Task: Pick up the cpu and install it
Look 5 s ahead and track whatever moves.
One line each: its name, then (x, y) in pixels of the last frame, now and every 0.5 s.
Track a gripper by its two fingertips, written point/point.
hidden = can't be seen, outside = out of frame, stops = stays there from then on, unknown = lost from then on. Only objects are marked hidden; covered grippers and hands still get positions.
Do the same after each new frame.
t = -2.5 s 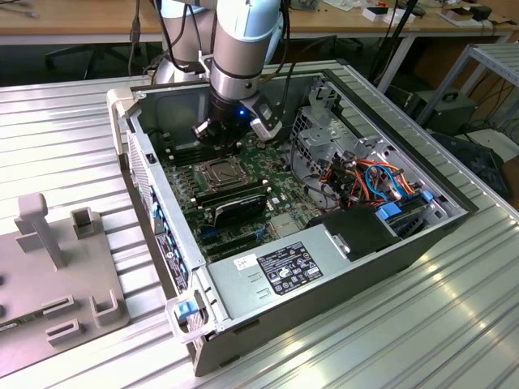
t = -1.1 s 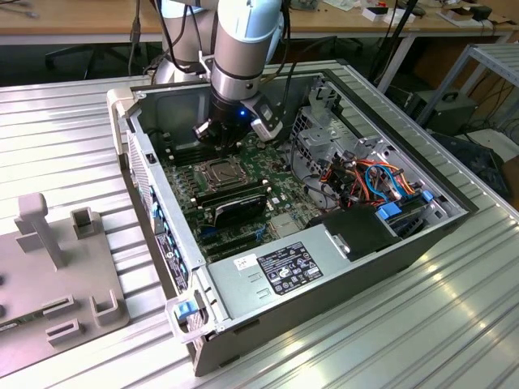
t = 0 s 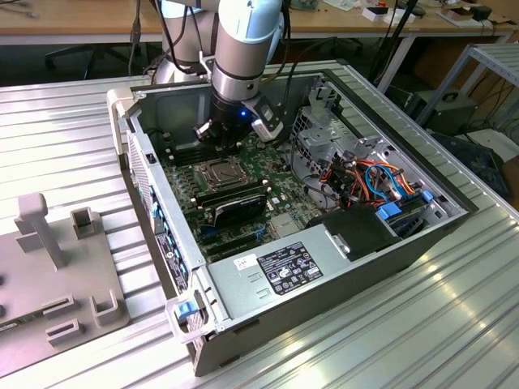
gripper: (223, 153)/(223, 153) (224, 153)/(224, 154) (224, 154)/(224, 154) (224, 152)/(224, 152) (225, 148)/(224, 148) (225, 143)/(225, 143) (226, 143)/(225, 143) (227, 145)/(227, 145) stops

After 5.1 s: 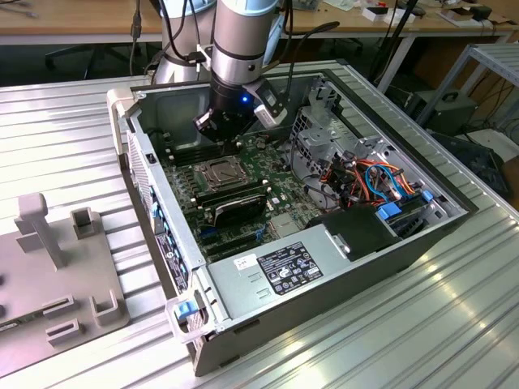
gripper: (225, 149)/(224, 149) (225, 150)/(225, 150) (227, 153)/(227, 153) (229, 157)/(229, 157) (230, 161)/(230, 161) stops

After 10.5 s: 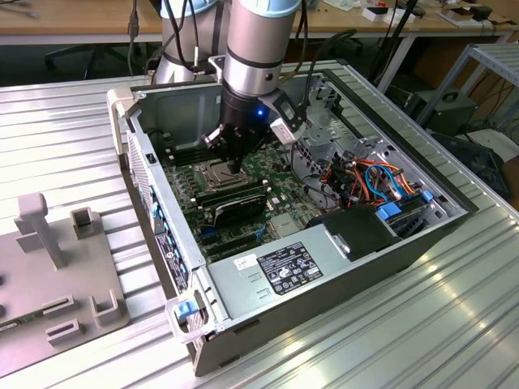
metal CPU socket lever: (242, 171) (240, 172) (238, 172) (236, 173) (235, 175) (233, 178) (232, 180) (231, 182) stops
gripper: (235, 169)/(234, 169) (231, 170)/(230, 170) (227, 171)/(227, 171) (227, 171)/(227, 172) (223, 174)/(223, 174) (221, 177)/(221, 177) (218, 182)/(218, 182) (216, 184)/(216, 184) stops

